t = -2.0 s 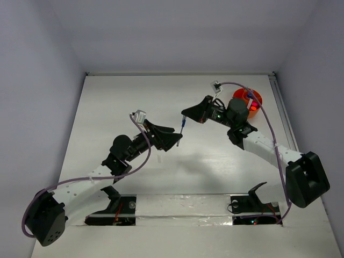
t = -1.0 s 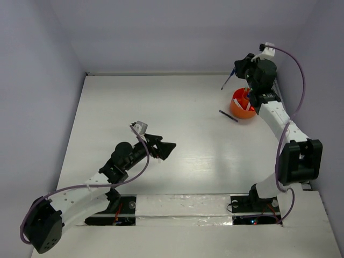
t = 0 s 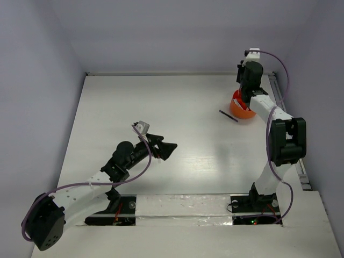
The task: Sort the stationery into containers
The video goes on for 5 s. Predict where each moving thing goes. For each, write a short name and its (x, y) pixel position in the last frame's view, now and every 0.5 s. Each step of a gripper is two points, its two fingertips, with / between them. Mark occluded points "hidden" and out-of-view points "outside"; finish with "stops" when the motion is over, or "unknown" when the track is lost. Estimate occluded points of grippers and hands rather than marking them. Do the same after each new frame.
blue and clear pen: (240, 87) (240, 90) (242, 91) hidden hidden (235, 102) hidden (235, 102) hidden hidden (235, 102)
dark purple pen: (228, 116) (228, 116) (228, 116) (228, 116) (228, 116) (228, 116) hidden (228, 116) (228, 116) (218, 124) (194, 143)
robot's right gripper: (243, 70)/(245, 70) (243, 77)/(244, 77) (248, 74)/(249, 74) (245, 89)/(246, 90) (234, 87)/(244, 88) (224, 94)/(224, 94) (215, 111)/(223, 109) (218, 112)/(224, 110) (220, 110)/(224, 109) (214, 117)/(215, 117) (185, 137)/(186, 136)

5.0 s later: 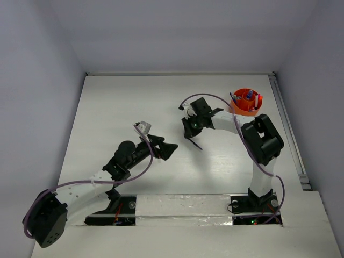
dark purple pen: (194, 143) (193, 144) (193, 144) (193, 144) (193, 144) (192, 144) (185, 144) (179, 144) (176, 142) (173, 140) (170, 138)
robot's left gripper: (164, 137)/(177, 144) (162, 138)/(174, 144) (164, 137)/(175, 141) (166, 133)/(177, 136) (163, 135)/(176, 135) (166, 136)/(178, 135) (171, 136)/(180, 134) (173, 133)/(176, 133) (173, 132)/(174, 132) (165, 128)/(166, 128) (161, 128)/(162, 128)
robot's right gripper: (185, 137)/(186, 136) (182, 139)/(188, 135) (189, 132)/(198, 128) (194, 146)/(201, 143) (196, 148)/(199, 147) (193, 149)/(193, 149) (182, 146)/(182, 146) (181, 147)/(181, 147) (180, 146)/(181, 146) (174, 144)/(178, 135) (170, 140)/(171, 134)

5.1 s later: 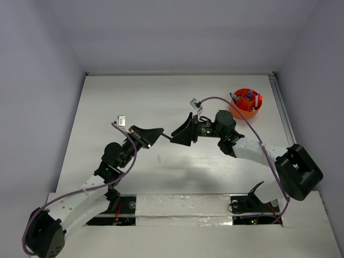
dark purple pen: (169, 138) (168, 137) (167, 139) (169, 139) (170, 149) (170, 153) (169, 151) (167, 148) (167, 143) (159, 135) (147, 125)
robot's left gripper: (161, 128)/(162, 128) (158, 127)/(158, 127) (157, 128)/(158, 128) (156, 134)/(160, 134) (163, 144)/(167, 147) (166, 153)/(168, 154) (169, 156)/(170, 157) (170, 156)/(170, 157) (170, 153)/(171, 154) (164, 144)/(165, 145) (155, 136)/(156, 136)
robot's right gripper: (170, 140)/(171, 135) (169, 141)/(170, 137) (169, 140)/(169, 139) (175, 142)/(175, 141) (177, 153)/(177, 153) (178, 153)/(178, 152) (178, 151)/(177, 151) (173, 141)/(172, 140) (168, 134)/(168, 126) (174, 123)/(181, 111) (181, 132)/(182, 130)

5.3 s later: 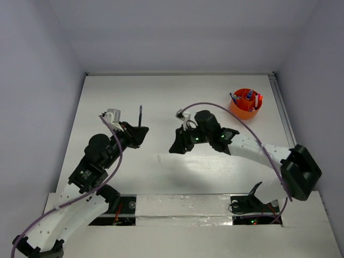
dark purple pen: (140, 119) (133, 116) (132, 116) (133, 116) (133, 116) (134, 117) (133, 116) stops
robot's left gripper: (147, 127)/(148, 128) (139, 124)/(141, 124) stops
robot's right gripper: (168, 151)/(171, 148) (154, 160)/(164, 152) (155, 162)/(162, 155) (162, 159)/(169, 152) (165, 156)/(173, 149) (161, 150)/(168, 144) (151, 156)/(160, 150) (148, 156)/(157, 152) (147, 152)/(156, 147) (149, 148)/(154, 145) (156, 147)/(156, 147)

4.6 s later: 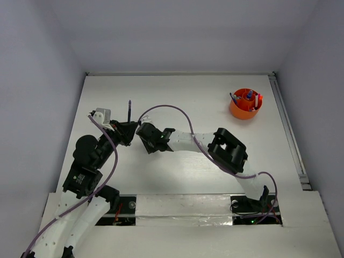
dark purple pen: (129, 114) (135, 117) (156, 130) (166, 133) (165, 131) (166, 128) (166, 127) (166, 125) (167, 124) (169, 122) (171, 125)
clear pen cap: hidden hidden (176, 106) (174, 104) (171, 106) (169, 107) (169, 108) (169, 109) (170, 110) (171, 109) (174, 113)
robot's left gripper: (136, 122)/(137, 122) (140, 124)/(141, 124) (160, 139)/(161, 140) (171, 142)/(171, 142) (170, 140)/(171, 140) (171, 137)/(172, 138) (171, 136)/(172, 136) (171, 134)/(171, 135) (172, 132)/(173, 133) (174, 130)/(175, 131) (175, 137)/(176, 137)
robot's right gripper: (149, 148)/(154, 145) (160, 148)/(160, 148) (176, 110)/(177, 110) (175, 99)/(175, 99) (171, 103)/(172, 102) (169, 104)/(170, 104) (169, 105)/(169, 105) (168, 108)/(168, 108) (169, 109)/(169, 108) (171, 108)/(171, 108) (175, 116)/(176, 116)

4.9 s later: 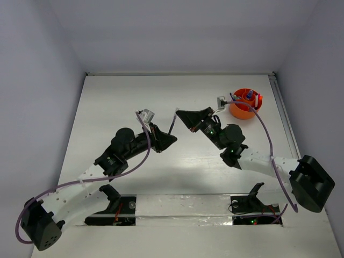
dark purple pen: (172, 126) (165, 120) (153, 104) (164, 124) (173, 134) (175, 134) (182, 128) (219, 103) (241, 97) hidden hidden
clear pen cap: (176, 113) (162, 110) (144, 95) (159, 114) (170, 123) (172, 122) (179, 120) (215, 107) hidden hidden hidden
robot's left gripper: (175, 135)/(176, 136) (178, 136)/(179, 136) (167, 104)/(168, 105) (177, 135)/(178, 136) (183, 144)/(183, 145) (184, 145)/(185, 146) (183, 143)/(186, 146) (176, 139)/(185, 149) (171, 139)/(181, 147) (166, 136)/(178, 146) (166, 136)/(179, 146)
robot's right gripper: (175, 114)/(175, 114) (170, 127)/(170, 127) (176, 159)/(176, 159) (187, 125)/(194, 119) (174, 130)/(178, 123) (172, 129)/(173, 125) (172, 125)/(172, 124) (219, 90)/(221, 90) (247, 85)/(249, 85) (247, 85)/(249, 85) (245, 91)/(247, 91)

